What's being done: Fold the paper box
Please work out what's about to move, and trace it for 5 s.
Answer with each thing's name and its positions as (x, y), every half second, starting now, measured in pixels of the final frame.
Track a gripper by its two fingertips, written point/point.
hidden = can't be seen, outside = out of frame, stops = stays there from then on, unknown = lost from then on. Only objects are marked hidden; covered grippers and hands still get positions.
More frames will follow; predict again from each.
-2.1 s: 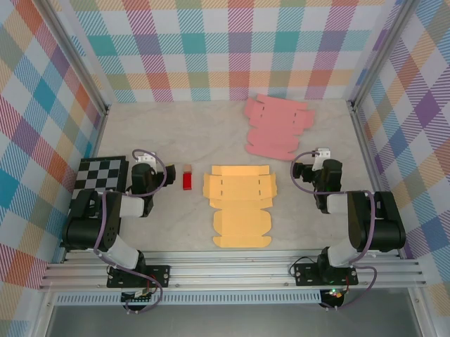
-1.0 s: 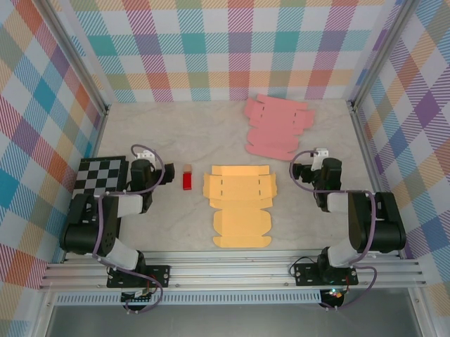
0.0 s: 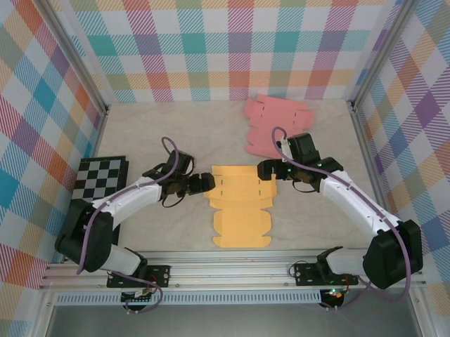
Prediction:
yellow paper box blank: (240, 204) (241, 203) (241, 193) (229, 170) (228, 174) (227, 175) (226, 174) (226, 174) (227, 175) (230, 176) (234, 174)
robot's left gripper: (194, 189)/(212, 184) (201, 194)/(215, 191) (212, 176)/(212, 176) (201, 163)/(201, 163) (198, 164)/(198, 164) (201, 166)/(201, 166) (202, 166)/(202, 167) (202, 167)/(202, 167) (202, 167)/(202, 167) (202, 167)/(202, 167) (194, 164)/(204, 171)
robot's right gripper: (261, 170)/(284, 168) (258, 171)/(279, 168) (250, 159)/(268, 145) (249, 139)/(251, 125) (246, 146)/(245, 132) (242, 151)/(241, 138) (243, 154)/(241, 142) (245, 144)/(245, 131) (244, 144)/(243, 132) (246, 146)/(245, 139) (253, 144)/(252, 143)

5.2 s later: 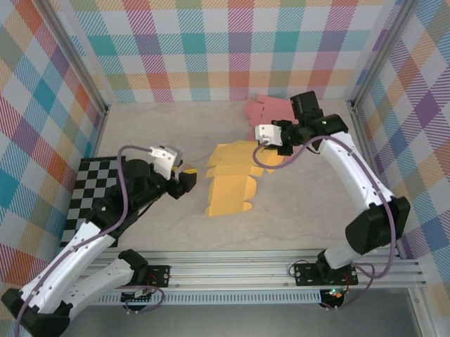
yellow paper box blank: (236, 173) (240, 186) (241, 193) (239, 193) (239, 189) (241, 183) (240, 182) (237, 185) (236, 185) (233, 180) (229, 179)
robot's left gripper: (183, 162)/(197, 170) (183, 157)/(198, 164) (216, 146)/(226, 159) (224, 155)/(231, 169) (234, 161)/(234, 161) (208, 153)/(219, 163) (180, 185)/(193, 185) (199, 176)/(209, 179) (211, 181)/(219, 185) (217, 184)/(223, 189) (216, 179)/(216, 179)
robot's right gripper: (262, 144)/(262, 143) (261, 149)/(261, 148) (258, 154)/(258, 153) (257, 155)/(257, 155) (256, 156)/(256, 156) (258, 153)/(258, 153) (262, 150)/(262, 149) (260, 154)/(260, 153) (258, 152)/(258, 151) stops

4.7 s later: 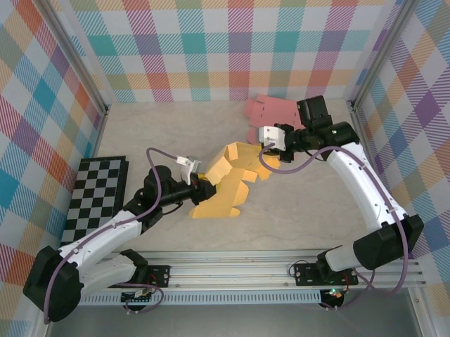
yellow paper box blank: (231, 178) (227, 180) (234, 174) (243, 203) (248, 210) (249, 207) (247, 198) stops
robot's left gripper: (216, 179)/(220, 183) (213, 177)/(213, 177) (192, 175)/(203, 184) (197, 177)/(208, 182) (203, 188)/(212, 193) (204, 192)/(213, 198) (204, 195)/(213, 200) (201, 190)/(211, 195) (208, 185)/(217, 190) (211, 185)/(220, 190) (212, 185)/(221, 190)
robot's right gripper: (259, 148)/(259, 148) (258, 152)/(258, 151) (262, 147)/(262, 146) (254, 167)/(254, 167) (250, 173)/(250, 173) (249, 174)/(249, 174) (249, 162)/(249, 161) (249, 164)/(249, 164) (248, 165)/(248, 165) (246, 166)/(246, 166) (245, 168)/(245, 167)

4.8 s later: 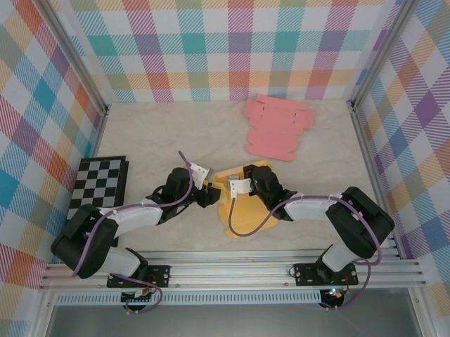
yellow paper box blank: (246, 198) (243, 197) (241, 197) (241, 198) (240, 200) (238, 200) (230, 200) (225, 200) stops
robot's left gripper: (212, 185)/(221, 190) (212, 186)/(221, 191) (210, 186)/(219, 190) (213, 187)/(223, 191) (210, 185)/(220, 189) (210, 184)/(219, 186) (210, 181)/(212, 182) (206, 180)/(208, 180) (207, 179)/(209, 179) (208, 178)/(209, 178) (204, 183)/(209, 185)
robot's right gripper: (245, 168)/(245, 168) (243, 168)/(243, 168) (243, 170)/(243, 170) (243, 172)/(243, 172) (243, 173)/(243, 173) (243, 174)/(243, 174) (241, 176)/(241, 175) (249, 176)/(255, 164) (237, 173)/(246, 163) (239, 177)/(248, 169) (238, 178)/(246, 170)

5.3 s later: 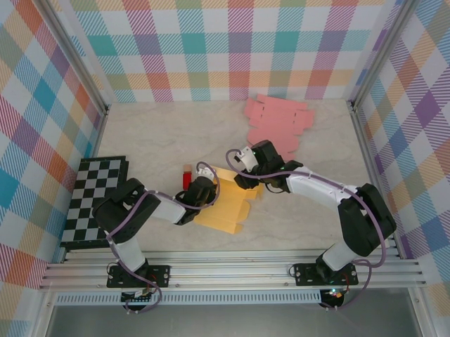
yellow paper box blank: (226, 199) (226, 194) (224, 193) stops
robot's left gripper: (204, 181)/(212, 184) (209, 177)/(209, 177) (198, 180)/(209, 182) (192, 175)/(204, 178) (203, 169)/(214, 172) (208, 168)/(209, 168) (206, 169)/(207, 169) (206, 173)/(207, 173) stops
robot's right gripper: (238, 178)/(246, 171) (236, 178)/(244, 171) (238, 177)/(246, 170) (238, 177)/(246, 170) (238, 178)/(246, 171) (237, 178)/(245, 171) (240, 164)/(251, 158) (237, 168)/(250, 168) (233, 169)/(244, 171) (237, 169)/(241, 170) (240, 169)/(244, 170)

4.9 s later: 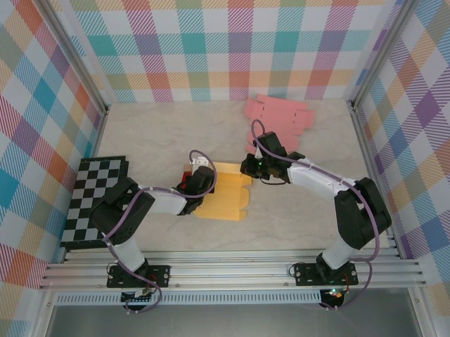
robot's right gripper: (241, 170)/(242, 170) (246, 172)/(250, 173) (248, 169)/(251, 170) (252, 172)/(254, 173) (240, 175)/(242, 175) (238, 176)/(240, 176) (254, 168)/(264, 167) (246, 157)/(258, 150) (247, 164)/(252, 160) (248, 164)/(251, 164) (243, 167)/(248, 169)

